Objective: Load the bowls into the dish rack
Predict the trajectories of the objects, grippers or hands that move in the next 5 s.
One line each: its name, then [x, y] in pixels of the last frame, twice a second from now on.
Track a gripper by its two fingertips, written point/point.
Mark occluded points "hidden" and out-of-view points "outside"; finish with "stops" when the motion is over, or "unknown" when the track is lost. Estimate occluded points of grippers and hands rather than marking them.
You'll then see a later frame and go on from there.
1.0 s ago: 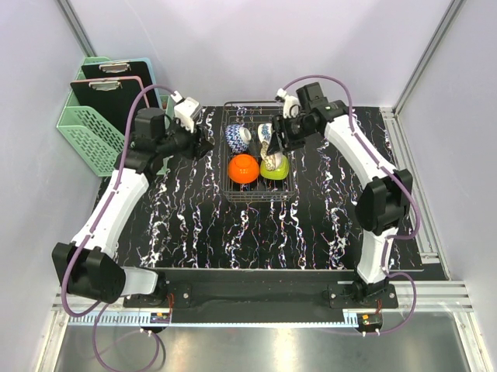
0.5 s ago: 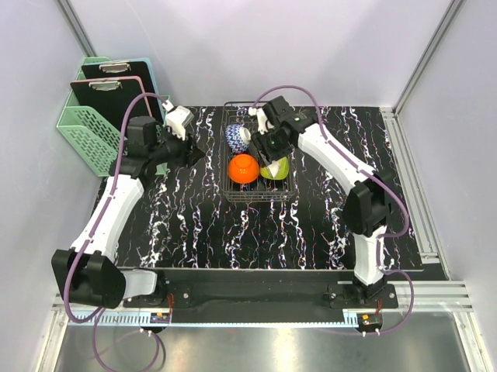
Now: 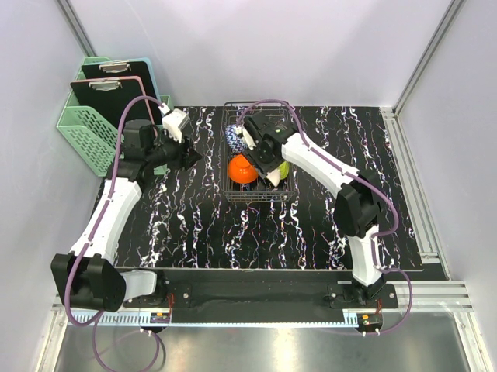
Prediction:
cream patterned bowl: [271, 174] [270, 178] [266, 182] [263, 183] [260, 189] [260, 195] [258, 206] stops
wire dish rack: [258, 152] [258, 152] [258, 152] [258, 153] [256, 159] [256, 163] [256, 167] stops
orange bowl: [243, 169] [243, 169] [243, 169] [243, 170] [242, 175] [241, 180] [241, 183] stops
lime green square bowl: [274, 167] [274, 167] [274, 167] [274, 168] [274, 173] [274, 178] [274, 182] stops
blue zigzag patterned bowl: [238, 138] [238, 138] [238, 138] [237, 139] [236, 144] [235, 148] [235, 152] stops
white bowl with blue flowers: hidden [269, 137] [270, 137] [270, 138] [270, 143] [269, 147] [269, 150] hidden [269, 152] stops
robot's right gripper: [264, 176]/[273, 167] [262, 182]/[272, 174] [260, 188]/[268, 178] [258, 187]/[266, 178] [250, 194]/[262, 178] [248, 200]/[260, 184] [243, 210]/[255, 192] [256, 178]/[258, 177] [273, 170]/[273, 170] [275, 178]/[275, 178] [269, 173]/[283, 161]

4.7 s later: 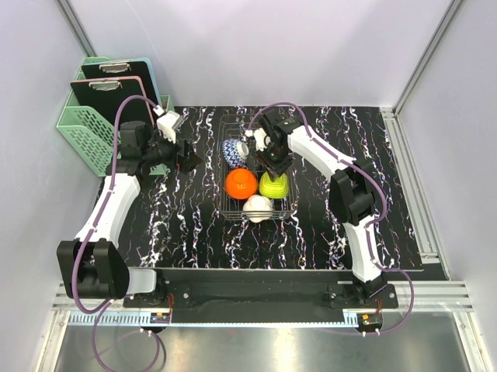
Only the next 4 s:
cream patterned bowl: [258, 208] [258, 208] [258, 208] [260, 208] [265, 209] [268, 212] stops
wire dish rack: [256, 168] [256, 168] [256, 168] [258, 168] [263, 168] [268, 170] stops
orange bowl: [241, 184] [241, 184] [241, 184] [243, 184] [247, 185] [251, 187] stops
lime green square bowl: [273, 184] [273, 184] [274, 184] [275, 184] [280, 184] [283, 187] stops
blue zigzag patterned bowl: [235, 153] [235, 153] [235, 153] [236, 153] [240, 154] [244, 155] stops
white bowl with blue flowers: [269, 152] [269, 152] [269, 152] [270, 152] [274, 152] [278, 155] stops
robot's left gripper: [182, 148]/[201, 159] [183, 152]/[202, 163] [194, 161]/[212, 173] [201, 170]/[218, 183] [205, 163]/[222, 176] [209, 158]/[227, 171] [211, 158]/[228, 170] [172, 142]/[195, 152] [140, 151]/[170, 163]
robot's right gripper: [272, 180]/[278, 176] [274, 162]/[290, 148] [293, 178]/[303, 171] [293, 177]/[301, 173] [298, 178]/[301, 177] [301, 181]/[304, 180] [292, 187]/[309, 179] [293, 170]/[314, 159] [342, 160]/[371, 145]

